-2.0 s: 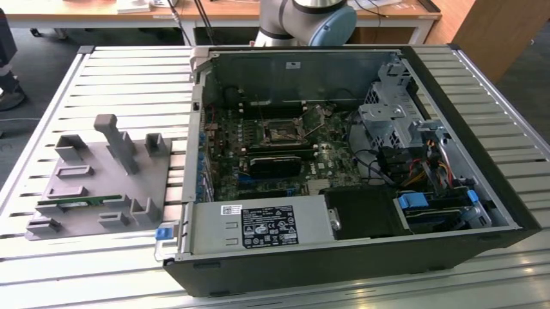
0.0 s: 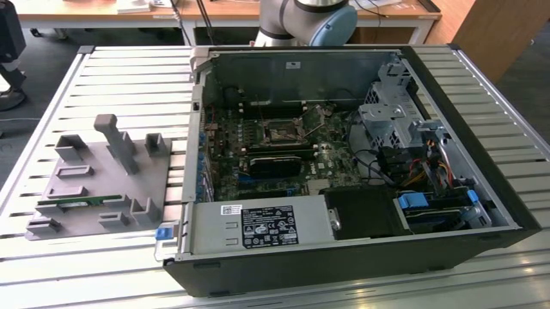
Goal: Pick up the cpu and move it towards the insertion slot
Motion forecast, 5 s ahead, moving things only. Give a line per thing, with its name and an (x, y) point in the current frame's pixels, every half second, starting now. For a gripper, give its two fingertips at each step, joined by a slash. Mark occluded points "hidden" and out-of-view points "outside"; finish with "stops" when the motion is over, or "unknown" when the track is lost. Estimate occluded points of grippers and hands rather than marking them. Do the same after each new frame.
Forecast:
square metallic CPU chip: (0, 82) (0, 82) (0, 81) (0, 80) (0, 79) (1, 78) (2, 77) (4, 76) (5, 76) (7, 75) (10, 74)
gripper: (21, 84)/outside (22, 83)/outside (23, 82)/outside (24, 80)/outside (26, 79)/outside (27, 78)/outside (28, 77)/outside (29, 76)/outside (31, 76)/outside (32, 75)/outside (36, 74)/outside

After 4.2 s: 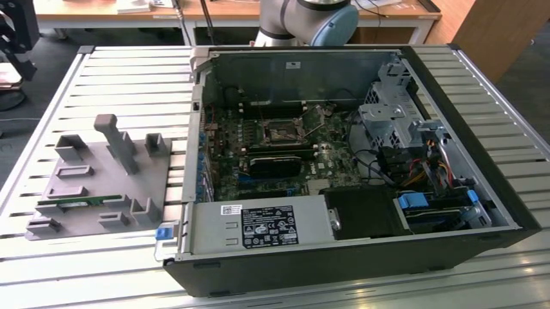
square metallic CPU chip: (5, 76) (8, 75) (12, 73) (17, 73) (23, 72) (29, 72) (34, 71) (40, 71) (48, 71) (54, 71) (61, 71)
gripper: (31, 75)/outside (33, 75)/outside (38, 74)/outside (44, 73)/(4, 72) (50, 73)/(9, 71) (52, 73)/(11, 71) (57, 72)/(17, 71) (67, 72)/(27, 71) (74, 72)/(35, 70) (80, 72)/(41, 70) (86, 72)/(47, 70)

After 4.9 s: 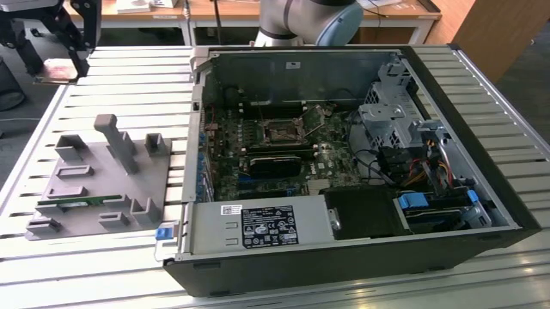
square metallic CPU chip: (59, 71) (65, 71) (72, 71) (77, 71) (82, 70) (87, 70) (92, 70) (96, 70) (100, 70) (104, 70) (108, 70)
gripper: (85, 72)/(46, 70) (91, 72)/(52, 70) (97, 72)/(58, 70) (102, 71)/(63, 70) (107, 71)/(68, 70) (111, 71)/(73, 70) (115, 71)/(77, 69) (120, 71)/(82, 69) (124, 71)/(87, 69) (128, 71)/(90, 69) (131, 71)/(94, 69)

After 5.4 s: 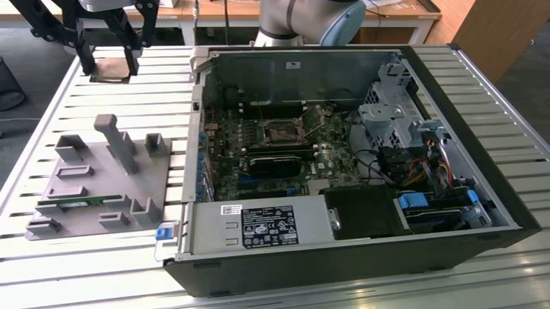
square metallic CPU chip: (112, 70) (115, 70) (119, 70) (123, 70) (128, 70) (134, 70) (139, 69) (144, 69) (149, 69) (154, 69) (159, 69)
gripper: (135, 71)/(97, 69) (138, 71)/(101, 69) (142, 70)/(105, 69) (146, 70)/(109, 69) (151, 70)/(114, 69) (157, 70)/(120, 68) (162, 70)/(125, 68) (166, 70)/(130, 68) (171, 70)/(135, 68) (176, 70)/(140, 68) (181, 70)/(145, 68)

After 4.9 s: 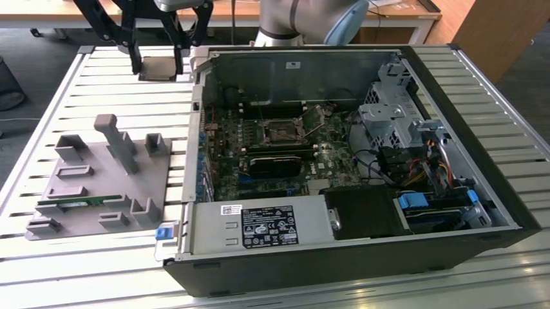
square metallic CPU chip: (158, 69) (164, 68) (170, 67) (176, 67) (183, 66) (191, 66) (199, 65) (207, 65) (214, 64) (221, 63) (227, 63)
gripper: (180, 70)/(144, 68) (186, 69)/(150, 68) (191, 69)/(156, 67) (195, 68)/(160, 66) (206, 67)/(172, 65) (217, 67)/(183, 65) (222, 67)/(188, 65) (226, 66)/(192, 65) (232, 66)/(199, 65) (240, 65)/(207, 64) (246, 64)/(214, 63)

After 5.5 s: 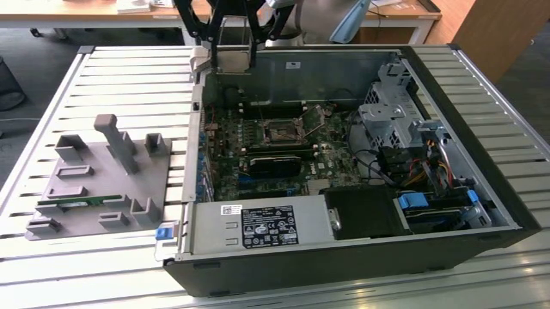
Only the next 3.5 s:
square metallic CPU chip: (233, 62) (242, 60) (249, 59) (254, 58) (259, 56) (263, 53) (266, 49) (266, 46)
gripper: (251, 63)/(220, 62) (259, 62)/(228, 61) (265, 60)/(234, 59) (272, 58)/(241, 59) (276, 56)/(246, 58) (280, 53)/(251, 55) (282, 50)/(253, 51) (281, 47)/(253, 48)

